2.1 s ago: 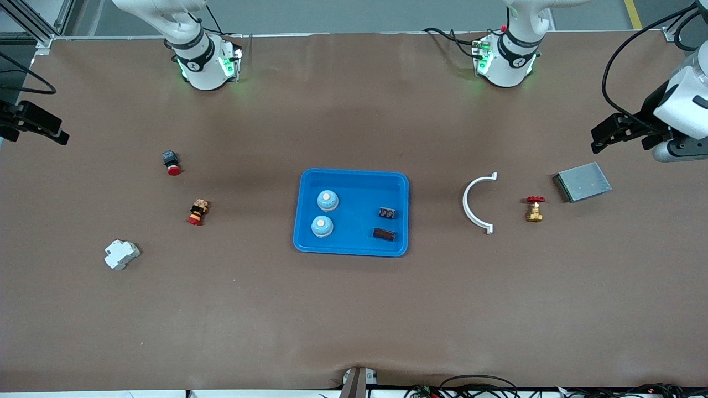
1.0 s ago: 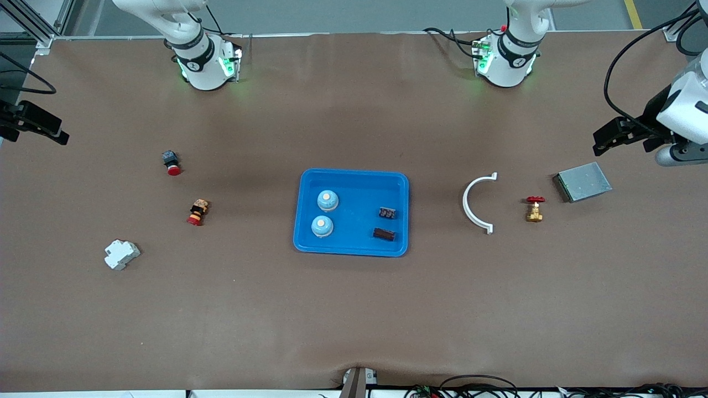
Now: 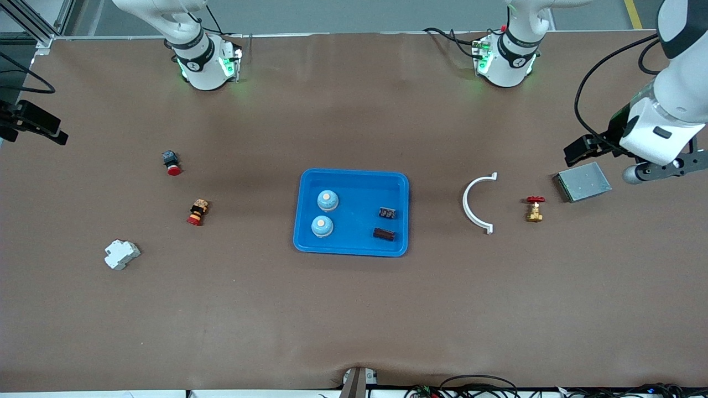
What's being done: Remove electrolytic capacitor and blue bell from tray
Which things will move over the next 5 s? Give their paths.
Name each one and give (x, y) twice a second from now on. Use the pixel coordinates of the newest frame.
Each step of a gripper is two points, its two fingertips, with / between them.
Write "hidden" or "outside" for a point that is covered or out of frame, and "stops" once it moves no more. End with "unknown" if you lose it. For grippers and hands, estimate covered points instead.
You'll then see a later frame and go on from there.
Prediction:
robot's left gripper: (569, 163)/(612, 153) (560, 165)/(602, 156) (546, 168)/(587, 158) (520, 174)/(559, 161) (501, 183)/(536, 166) (481, 190)/(512, 169) (458, 195)/(484, 172) (436, 201)/(457, 176) (409, 212)/(423, 184) (390, 222)/(398, 196) (385, 225)/(389, 205)

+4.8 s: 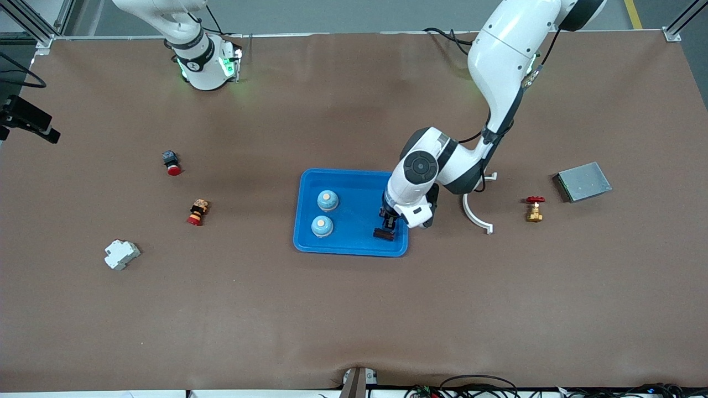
black capacitor with grey markings: (387, 212) (387, 212) (387, 212) hidden hidden hidden hidden (507, 209) stops
robot's left gripper: (385, 224)/(390, 203) (383, 222)/(387, 205) (384, 219)/(386, 209) (402, 224)/(404, 214) (440, 221)/(444, 210) (475, 217)/(480, 206) (492, 210)/(497, 201) (504, 209)/(510, 200) (504, 212)/(510, 201) (504, 225)/(518, 199) (499, 231)/(514, 204)

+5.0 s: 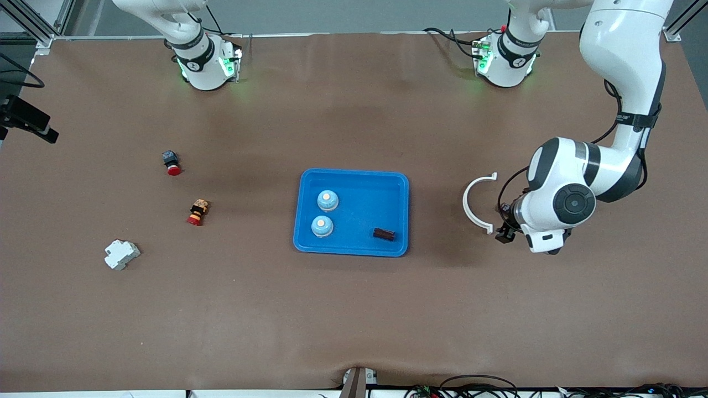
dark brown cylindrical capacitor: (384, 234) (384, 234) (384, 234) (384, 234) (384, 234) (384, 234) (384, 234) (385, 235) (395, 238) (428, 242) (471, 240)
robot's left gripper: (501, 231)/(516, 204) (476, 233)/(489, 204) (441, 240)/(449, 210) (403, 242)/(408, 218) (380, 238)/(384, 219) (379, 237)/(382, 221) (380, 237)/(383, 222) (381, 235)/(383, 226) (390, 245)/(392, 236) (425, 246)/(426, 236) (466, 244)/(468, 234)
robot's right gripper: (7, 136)/(55, 139) (7, 136)/(55, 139) (2, 135)/(49, 138) outside/(41, 139) outside/(35, 139) outside/(29, 138) outside/(33, 138) (56, 139)/(101, 145) (171, 173)/(211, 180) (232, 180)/(270, 186) (250, 193)/(287, 197)

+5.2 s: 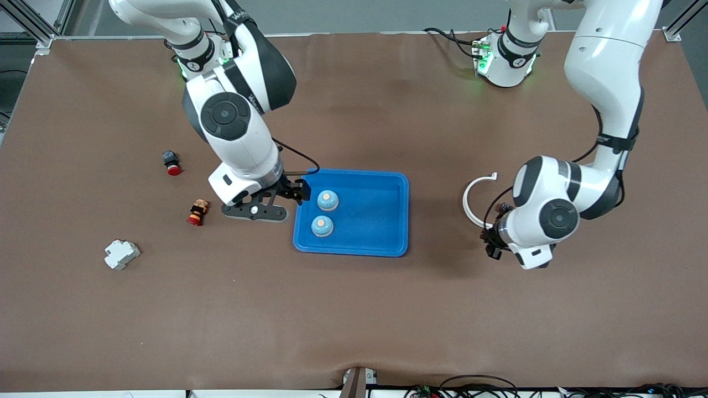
dark brown cylindrical capacitor: (491, 239) (525, 238) (542, 238) (555, 239) (564, 240) stops
robot's left gripper: (487, 242)/(490, 232) (521, 241)/(525, 232) (557, 240)/(563, 232) (563, 239)/(570, 232) (564, 242)/(579, 228) (562, 245)/(584, 225) (567, 246)/(591, 228) (585, 238)/(613, 219) (611, 214)/(644, 193) (613, 193)/(652, 175) (600, 177)/(640, 164)
robot's right gripper: (262, 198)/(299, 201) (268, 202)/(304, 205) (267, 204)/(302, 207) (264, 206)/(299, 210) (278, 223)/(310, 227) (301, 219)/(331, 221) (308, 213)/(338, 214) (304, 216)/(333, 217) (305, 218)/(334, 220) (307, 222)/(335, 223) (308, 225)/(337, 227)

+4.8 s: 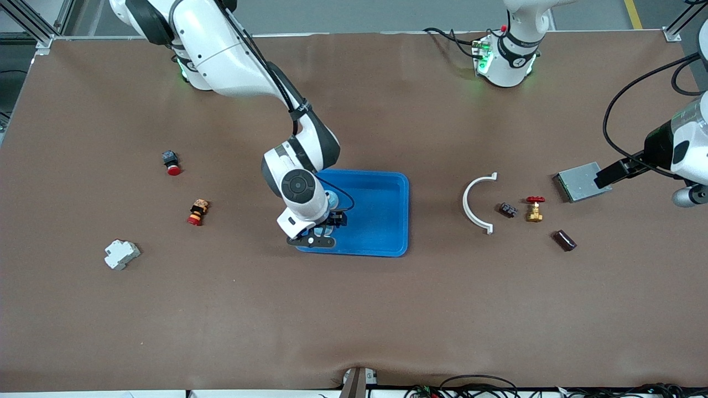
light blue bell: (322, 227) (322, 227) (320, 228) (319, 229) (263, 222) (188, 214) (122, 211) (134, 215) (146, 219) (156, 220) (159, 220)
robot's left gripper: (600, 184)/(638, 169) (602, 167)/(645, 155) (601, 152)/(645, 142) (603, 139)/(648, 132) (607, 137)/(654, 131) (609, 132)/(656, 127) (614, 128)/(662, 124) (613, 120)/(662, 116) stops
robot's right gripper: (308, 224)/(337, 225) (307, 226)/(336, 227) (306, 227)/(334, 228) (310, 228)/(329, 230) (301, 222)/(322, 222) (190, 216)/(214, 210) (111, 217)/(132, 208) (120, 226)/(140, 217) (136, 225)/(156, 217) (147, 225)/(165, 216) (150, 226)/(168, 217)

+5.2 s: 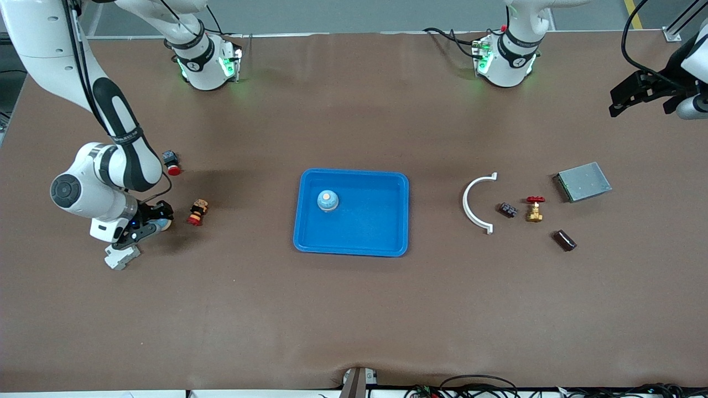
robot's right gripper: (150, 226)/(169, 217) (141, 222)/(168, 211) (180, 208)/(211, 205) (238, 196)/(269, 199) (288, 192)/(318, 195) (303, 197)/(332, 199) (307, 198)/(335, 201) (312, 198)/(339, 200) (314, 200)/(341, 202) stops

